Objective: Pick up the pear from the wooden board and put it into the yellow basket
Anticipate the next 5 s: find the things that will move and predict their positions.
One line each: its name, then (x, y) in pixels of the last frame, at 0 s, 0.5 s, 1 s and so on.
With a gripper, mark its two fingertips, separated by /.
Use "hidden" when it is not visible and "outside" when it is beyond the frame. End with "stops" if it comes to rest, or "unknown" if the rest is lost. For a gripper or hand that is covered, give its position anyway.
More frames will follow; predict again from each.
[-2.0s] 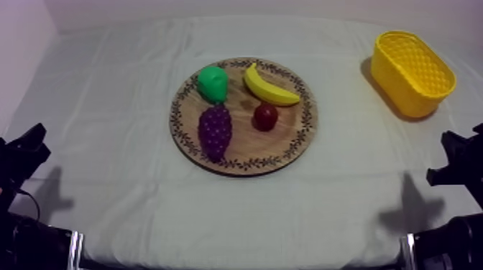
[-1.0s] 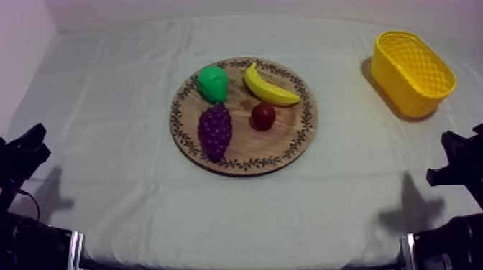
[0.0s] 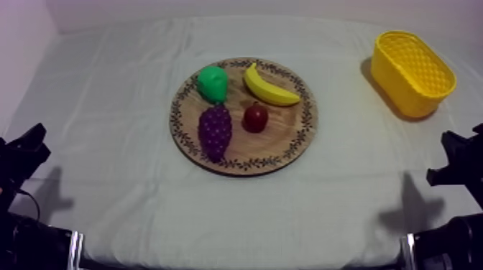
right gripper: (442, 137)/(448, 132) (442, 137)/(448, 132) (447, 122)/(453, 117) (469, 58)/(472, 51) outside outside outside (257, 13)/(264, 15) (225, 20)/(241, 22) (203, 30)/(253, 37) (194, 42)/(248, 47)

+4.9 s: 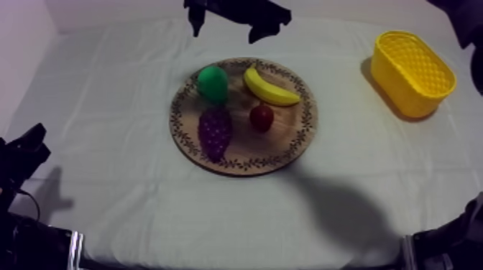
green pear: (213, 84) (213, 84) (213, 84) (214, 82) (234, 66) (318, 26) (401, 7) (442, 36) (429, 61) (418, 66) (407, 70)
right gripper: (195, 36)/(251, 42) (190, 65)/(240, 68) (192, 79)/(238, 80) (196, 88)/(234, 87) (205, 80)/(232, 79) outside outside (433, 39)/(453, 50) (421, 63)/(441, 74) outside outside

